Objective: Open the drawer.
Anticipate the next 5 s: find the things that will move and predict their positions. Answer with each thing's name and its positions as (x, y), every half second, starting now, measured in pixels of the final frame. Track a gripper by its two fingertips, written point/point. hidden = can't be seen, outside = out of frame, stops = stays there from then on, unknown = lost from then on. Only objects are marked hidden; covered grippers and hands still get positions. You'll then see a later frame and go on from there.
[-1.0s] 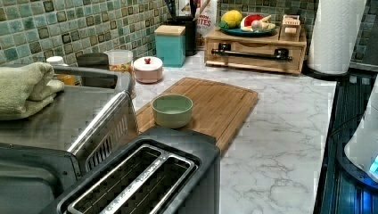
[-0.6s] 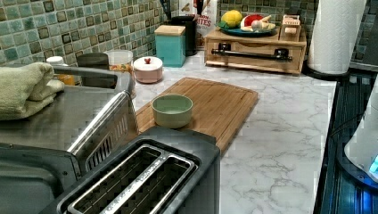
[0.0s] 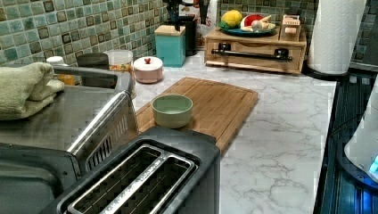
black robot gripper: (178, 31)/(204, 24) (194, 36)/(214, 29) (212, 40)/(224, 31) (220, 40)/(227, 31) (228, 44)/(231, 35) (235, 52)/(238, 42) (239, 57)/(242, 47) (246, 67)/(249, 56) (244, 70)/(246, 60) (238, 70)/(241, 65) (240, 76)/(242, 73)

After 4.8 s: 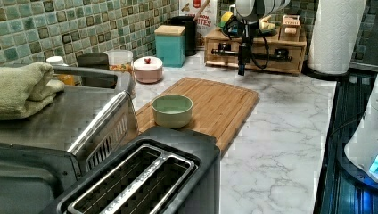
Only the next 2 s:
wooden drawer with black handle: (255, 52) (254, 54) (252, 58) (248, 65) (247, 67)
black robot gripper: (241, 75)/(243, 72) (239, 78)/(241, 74) (232, 85)/(234, 81) (221, 95)/(223, 92) (220, 97)/(222, 93)

